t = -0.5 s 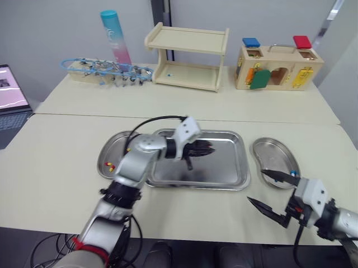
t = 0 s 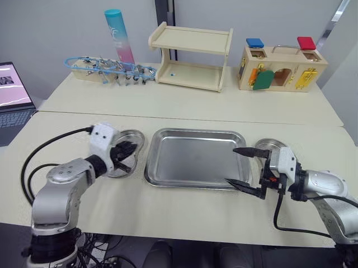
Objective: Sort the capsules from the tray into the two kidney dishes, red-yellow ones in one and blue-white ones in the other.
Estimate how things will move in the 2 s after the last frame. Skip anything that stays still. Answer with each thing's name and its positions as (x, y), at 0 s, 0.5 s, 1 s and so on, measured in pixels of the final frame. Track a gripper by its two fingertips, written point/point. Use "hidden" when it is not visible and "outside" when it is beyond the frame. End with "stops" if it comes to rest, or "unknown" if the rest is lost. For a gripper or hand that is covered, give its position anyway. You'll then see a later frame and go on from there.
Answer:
left gripper: (138, 145)/(133, 142) (120, 145)/(105, 142) (97, 150)/(73, 143) (64, 175)/(36, 164) (35, 207)/(8, 195)
right gripper: (232, 150)/(225, 179) (228, 152)/(223, 181) (242, 151)/(238, 180) (276, 148)/(272, 175) (314, 144)/(309, 169)

